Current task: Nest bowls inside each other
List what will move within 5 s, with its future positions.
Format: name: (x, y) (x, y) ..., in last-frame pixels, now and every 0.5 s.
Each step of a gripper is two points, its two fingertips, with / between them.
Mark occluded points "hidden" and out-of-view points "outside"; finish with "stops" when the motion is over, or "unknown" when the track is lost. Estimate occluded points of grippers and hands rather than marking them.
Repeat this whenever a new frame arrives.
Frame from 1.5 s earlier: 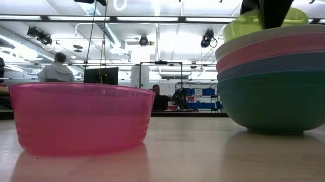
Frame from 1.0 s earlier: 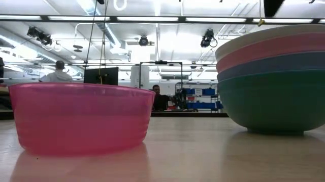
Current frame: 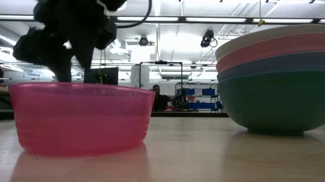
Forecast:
translucent pink bowl: (82, 119) (115, 75) (147, 31) (183, 6) (223, 11) (263, 15) (266, 45) hidden hidden hidden hidden
robot's left gripper: (68, 86)/(85, 70) (58, 130)/(74, 120) (83, 103)/(83, 103) (171, 23)/(171, 23) (203, 38)/(203, 38) (231, 38)/(234, 35) (229, 45)/(242, 30) (231, 37)/(243, 22) outside outside outside

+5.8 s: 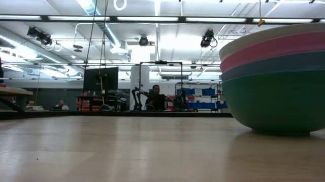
green bowl: (284, 102) (263, 102) (189, 104) (188, 104) (185, 105) (159, 105) (153, 106) (150, 106) stops
blue bowl: (283, 85) (263, 87) (189, 93) (188, 93) (185, 94) (159, 97) (153, 98) (150, 100) stops
opaque light pink bowl: (283, 69) (262, 71) (189, 80) (187, 80) (184, 81) (159, 86) (153, 89) (150, 91) stops
cream bowl: (282, 59) (261, 61) (188, 71) (187, 71) (184, 72) (158, 78) (153, 82) (150, 84) stops
robot's right gripper: outside outside (228, 53)/(237, 65) (262, 12)/(269, 33) (224, 54)/(237, 80) (171, 72)/(181, 89) (158, 71)/(166, 85) outside outside outside outside

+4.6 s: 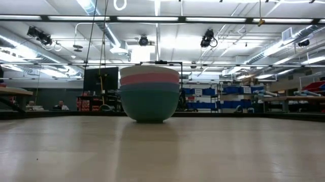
robot's left gripper: outside outside outside outside (88, 4)/outside (87, 16)/(92, 11) (84, 13)/(87, 6) (88, 21)/(91, 13) (86, 34)/(89, 27) (90, 29)/(90, 21) (86, 41)/(84, 37)
robot's right gripper: outside outside outside outside outside outside outside outside outside outside/(249, 1) outside/(256, 11)

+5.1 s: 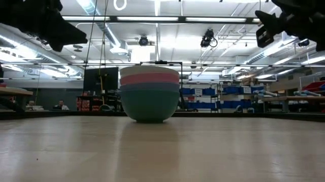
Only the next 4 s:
robot's left gripper: (87, 41)/(86, 36) (88, 49)/(86, 43) (88, 64)/(85, 59) (90, 54)/(87, 48) stops
robot's right gripper: outside/(258, 11) (282, 1)/(267, 12) (276, 29)/(263, 38) (275, 22)/(262, 33) stops

